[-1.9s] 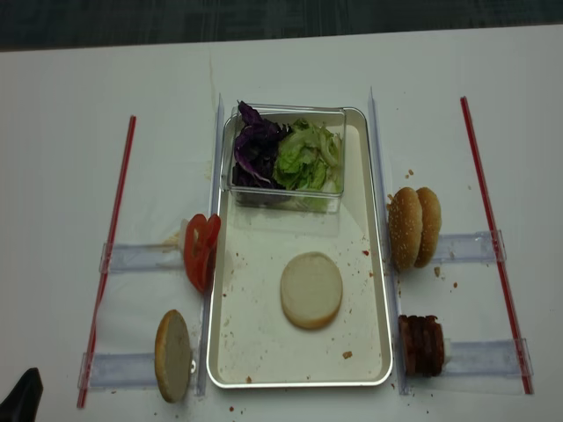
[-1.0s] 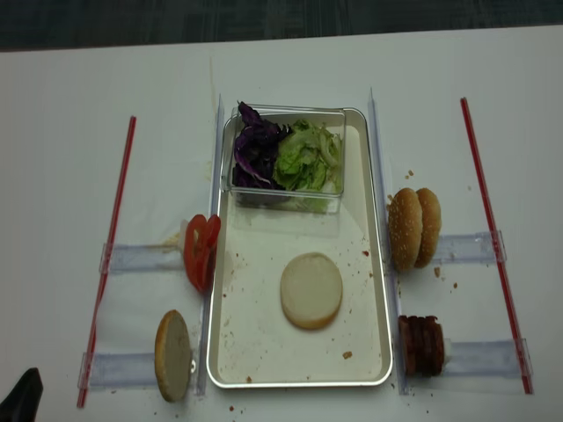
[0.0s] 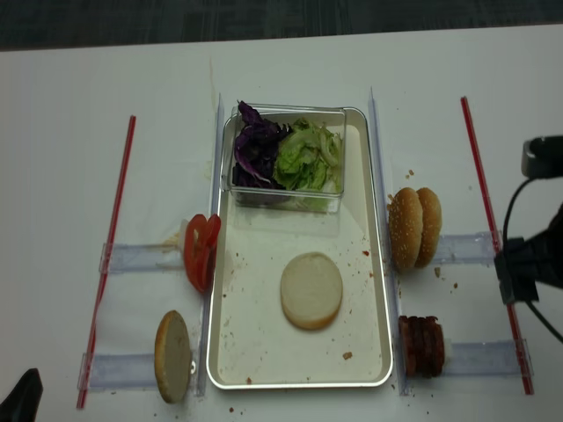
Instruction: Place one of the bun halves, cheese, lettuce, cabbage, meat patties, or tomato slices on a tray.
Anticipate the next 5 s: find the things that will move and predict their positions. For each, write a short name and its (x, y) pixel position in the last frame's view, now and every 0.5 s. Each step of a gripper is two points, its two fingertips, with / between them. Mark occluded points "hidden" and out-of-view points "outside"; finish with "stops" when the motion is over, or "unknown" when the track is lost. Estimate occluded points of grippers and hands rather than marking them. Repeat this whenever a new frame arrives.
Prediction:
right gripper: (507, 302)/(561, 297) (469, 203)/(525, 197) (444, 140)/(501, 134) (429, 131)/(486, 124) (374, 129)/(427, 111) (305, 142)/(352, 114) (282, 157)/(325, 129) (283, 165)/(322, 140) (291, 159)/(313, 145) (297, 156)/(306, 149) (299, 160)/(306, 155)

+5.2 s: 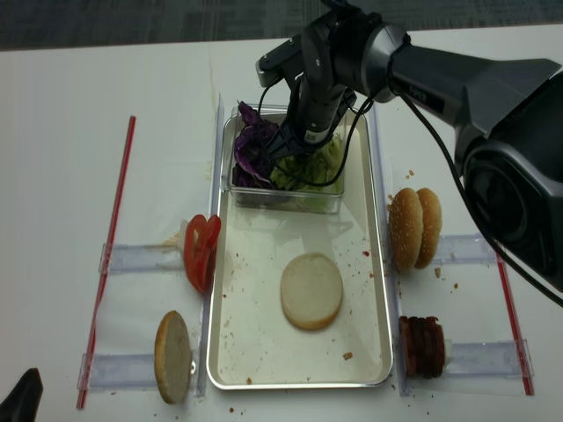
green lettuce leaf: (296, 162) (296, 161) (297, 140) (305, 142) (314, 144) (322, 146) (342, 204) (323, 250) (312, 273) (310, 286) (308, 293)
right gripper: (299, 162)/(305, 157) (299, 159)/(305, 155) (304, 121)/(311, 117) (312, 125)/(318, 120) (319, 128)/(326, 123) (326, 131)/(333, 126) (347, 188)/(355, 184) (328, 231)/(335, 227) (314, 251)/(321, 247) (312, 264)/(319, 259) (310, 273)/(317, 269)

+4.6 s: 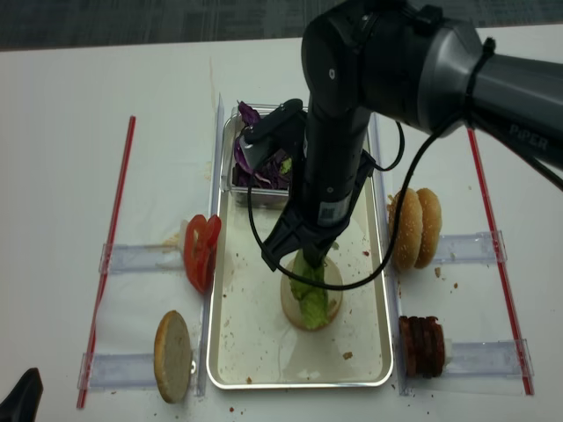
right gripper: (311, 267)/(318, 263) (310, 276)/(317, 271) (306, 283)/(320, 274) (298, 291)/(332, 263) (282, 271)/(335, 217) (287, 214)/(345, 161) (412, 114)/(477, 97) (469, 105)/(536, 102) (497, 255)/(559, 252) outside outside

